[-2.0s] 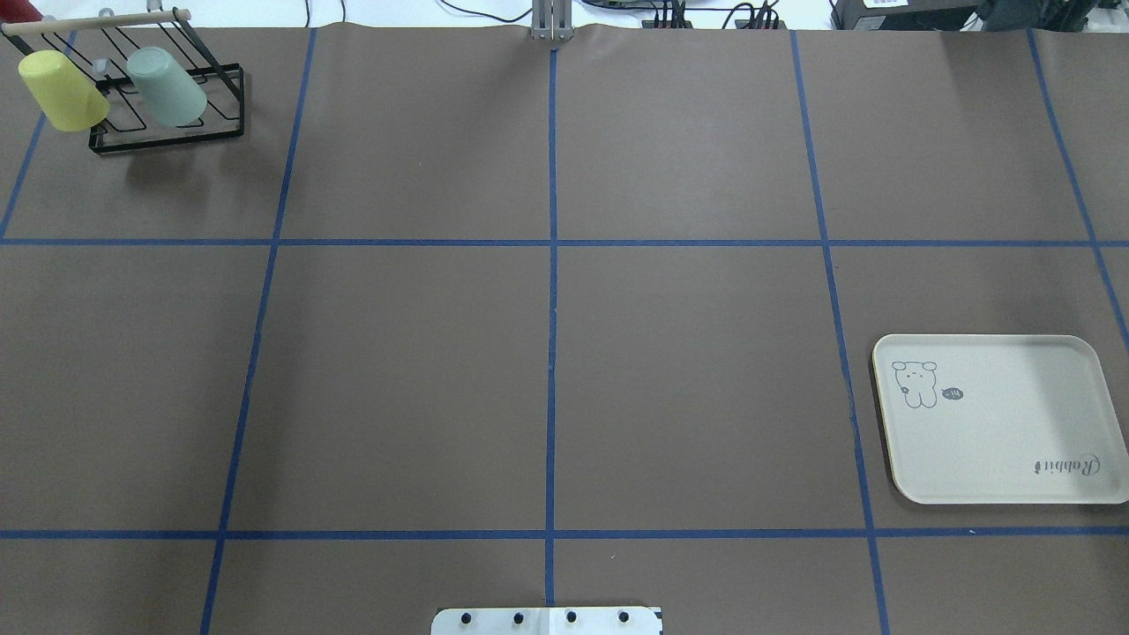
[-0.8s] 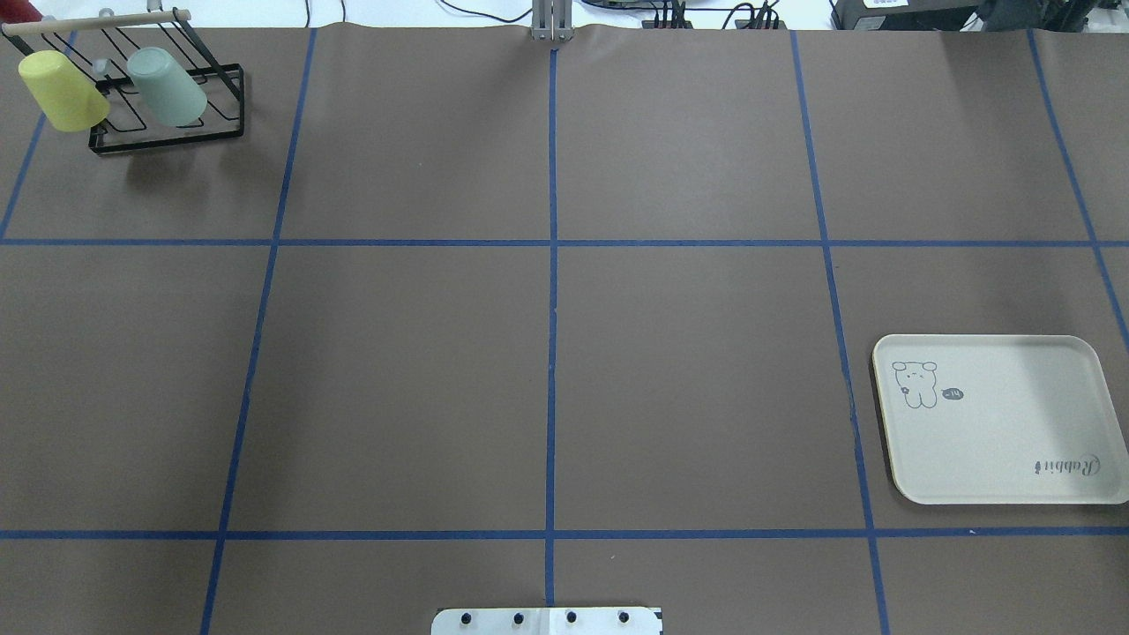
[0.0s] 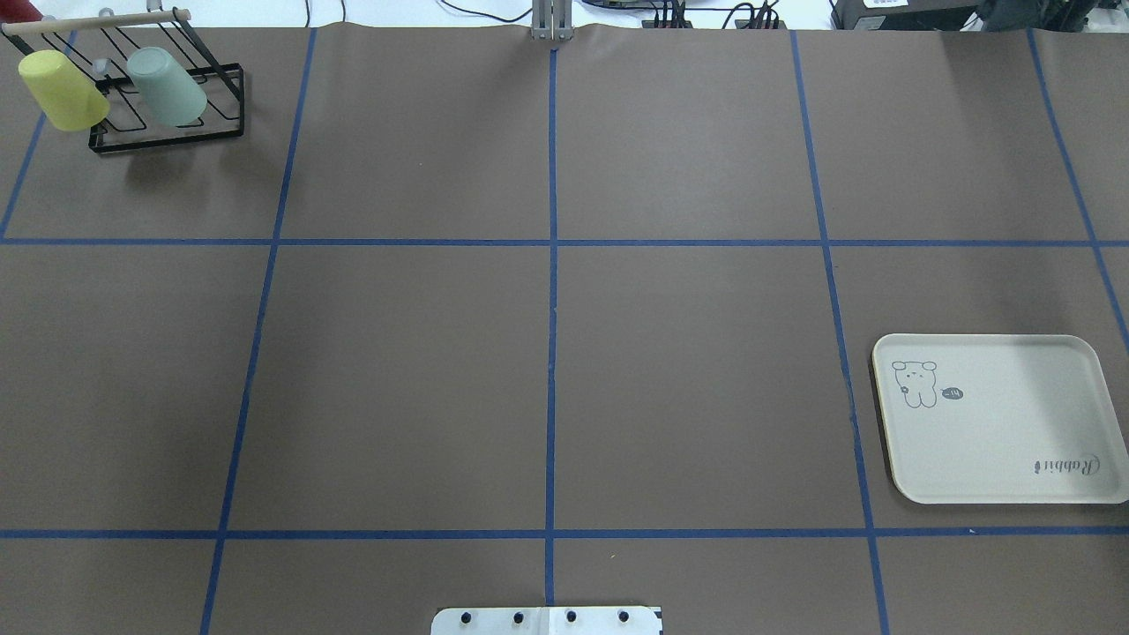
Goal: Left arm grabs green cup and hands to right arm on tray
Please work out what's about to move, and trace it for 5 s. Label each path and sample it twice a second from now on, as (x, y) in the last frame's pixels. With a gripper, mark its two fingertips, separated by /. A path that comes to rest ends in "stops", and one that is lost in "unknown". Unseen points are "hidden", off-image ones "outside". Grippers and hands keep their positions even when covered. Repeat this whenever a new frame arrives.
robot's left gripper: outside outside outside/(62, 51) (79, 45)/(147, 48) (99, 48)/(167, 55) (103, 50)/(171, 59) (107, 53)/(174, 63) (113, 54)/(179, 65) (113, 55)/(179, 66) (121, 59)/(175, 68) (122, 60)/(173, 68)

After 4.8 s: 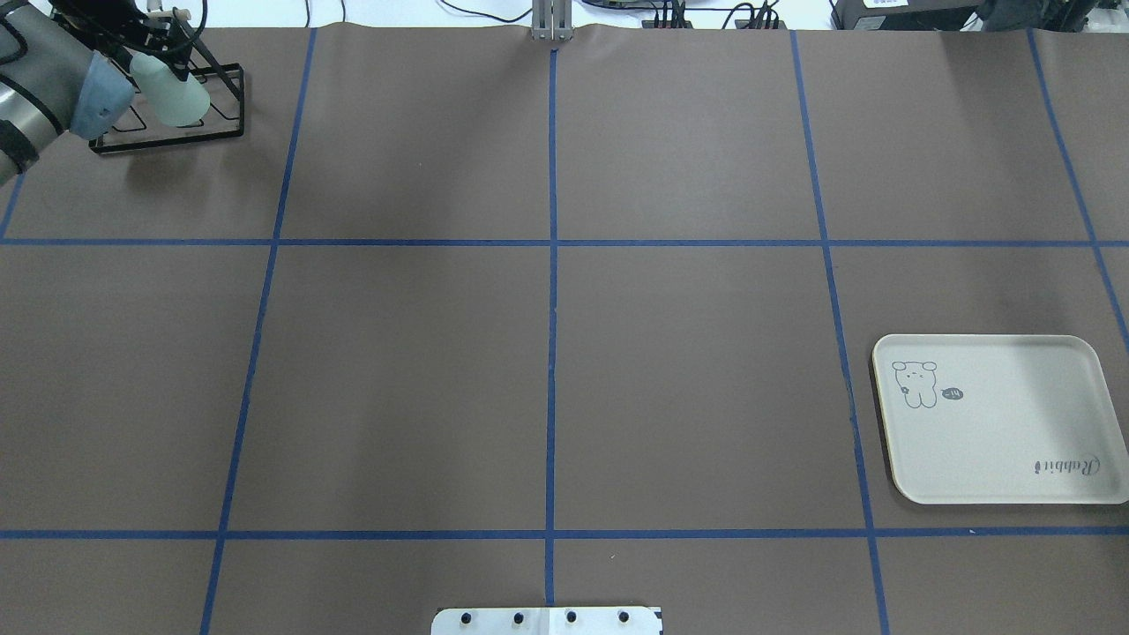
pale green cup: (169, 86) (169, 86) (168, 82) (160, 67) (137, 35) (115, 18) (144, 34) (228, 49) (306, 64) (365, 104) (420, 142)
robot's left gripper: (123, 60)/(173, 68) (124, 61)/(172, 69) (123, 56)/(168, 63) (108, 29)/(155, 35) outside outside (97, 14)/(147, 13) (184, 34)/(228, 17) (257, 52)/(297, 21) (329, 102)/(370, 65) (378, 145)/(419, 104)
robot's right gripper: outside outside outside outside outside outside outside (1085, 158)/outside (1013, 105)/(1065, 130) (976, 56)/(1022, 99) (924, 37)/(956, 95)

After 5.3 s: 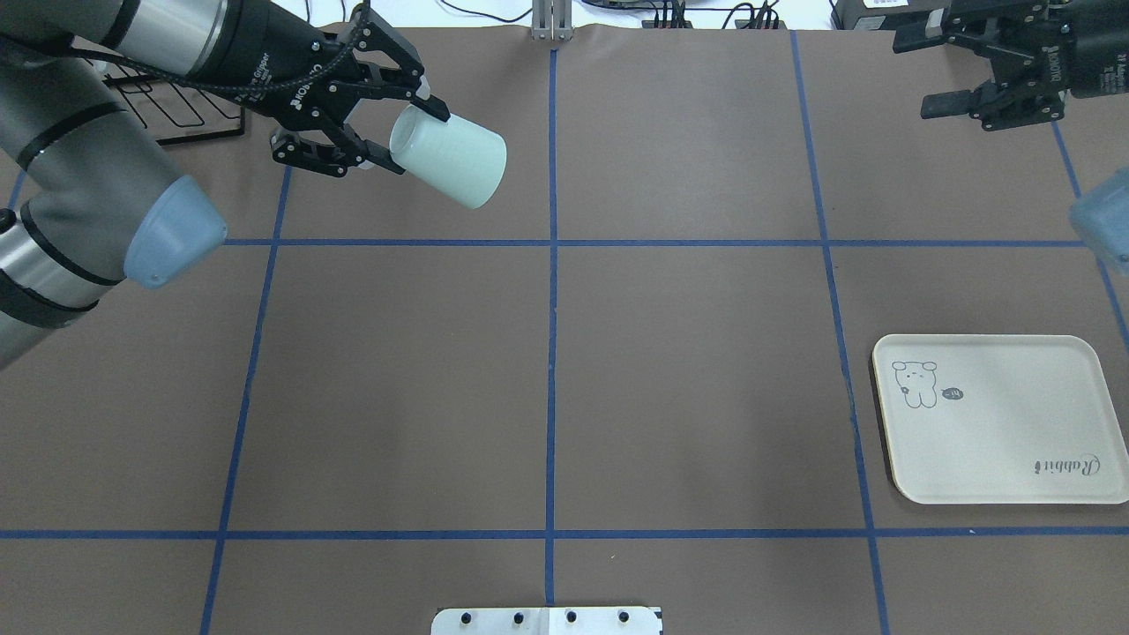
pale green cup: (448, 157) (472, 166) (504, 190) (530, 212) (554, 232) (571, 245) (583, 256) stops
robot's left gripper: (408, 161)/(447, 114) (439, 182)/(474, 124) (461, 207)/(497, 143) (477, 228)/(514, 161) (505, 246)/(541, 181) (522, 258)/(560, 193) (534, 270)/(573, 206) (536, 273)/(575, 209) (536, 273)/(575, 209) (537, 273)/(576, 209) (531, 276)/(580, 196)
robot's right gripper: (892, 44)/(915, 105) (842, 63)/(842, 132) (794, 119)/(770, 185) (772, 195)/(723, 252) (720, 209)/(667, 268) (690, 204)/(634, 266) (675, 199)/(618, 263) (655, 197)/(606, 256) (640, 201)/(603, 247) (623, 214)/(605, 236) (616, 222)/(609, 230)

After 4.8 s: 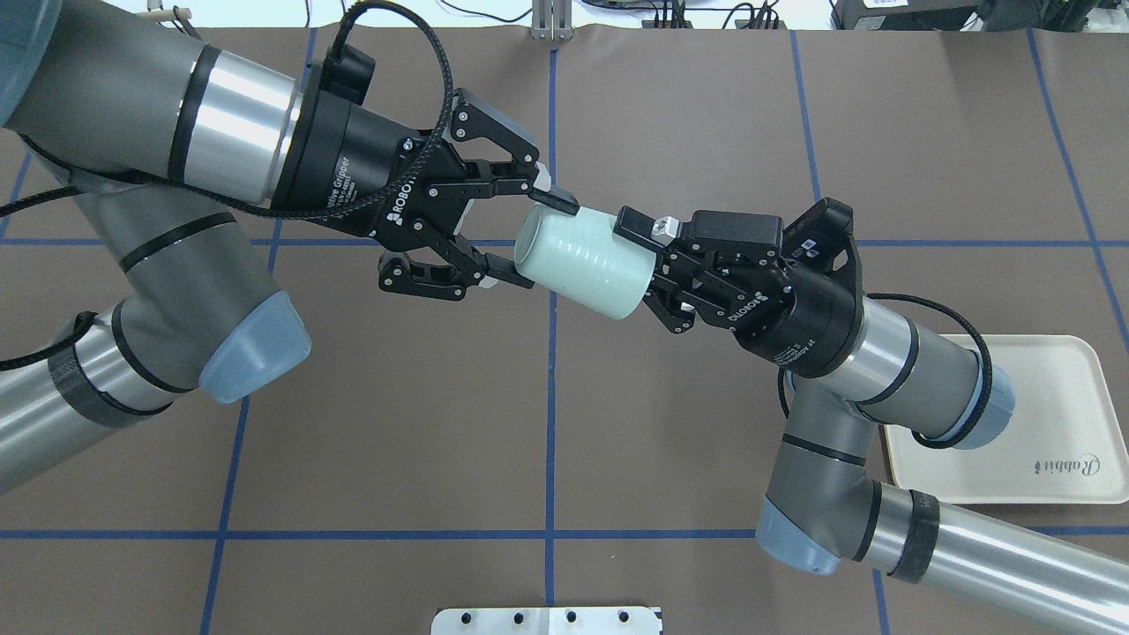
pale green cup: (587, 261) (591, 258) (594, 255) (599, 222) (642, 174) (686, 149) (760, 127) (860, 116) (942, 142) (1011, 191) (1018, 259)
robot's left gripper: (537, 273)/(577, 208) (526, 270)/(583, 178) (522, 264)/(579, 180) (501, 248)/(556, 166) (410, 174)/(461, 108) (298, 102)/(356, 60) (133, 56)/(200, 54) outside outside outside outside
robot's right gripper: (620, 217)/(606, 234) (613, 227)/(612, 229) (614, 224)/(613, 227) (609, 191)/(609, 194) (642, 144)/(642, 146) (695, 109)/(696, 112) (757, 94)/(758, 96) (839, 87)/(840, 88) (910, 116)/(912, 117) (973, 176)/(975, 176) (977, 258)/(979, 257)

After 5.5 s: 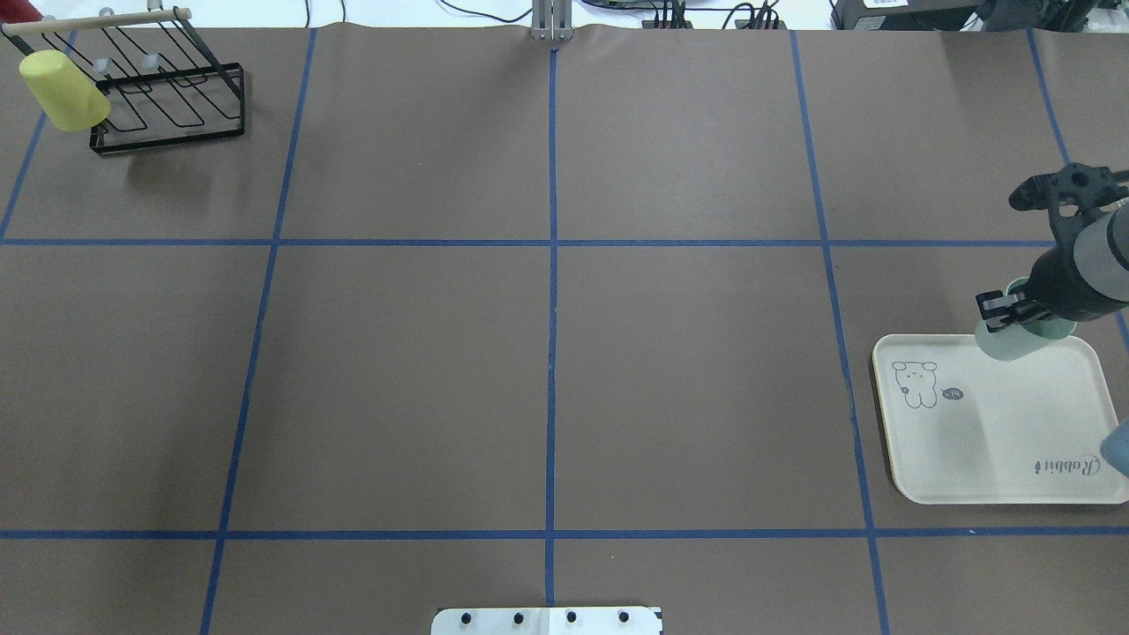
pale green cup: (1025, 323) (1022, 354) (1014, 386) (1005, 392) stops
robot's right gripper: (988, 324)/(990, 323) (988, 371)/(990, 370) (984, 383)/(986, 383) (961, 383)/(1000, 378) (965, 345)/(1037, 336) (1033, 262)/(1110, 244) (1118, 206)/outside outside outside stops

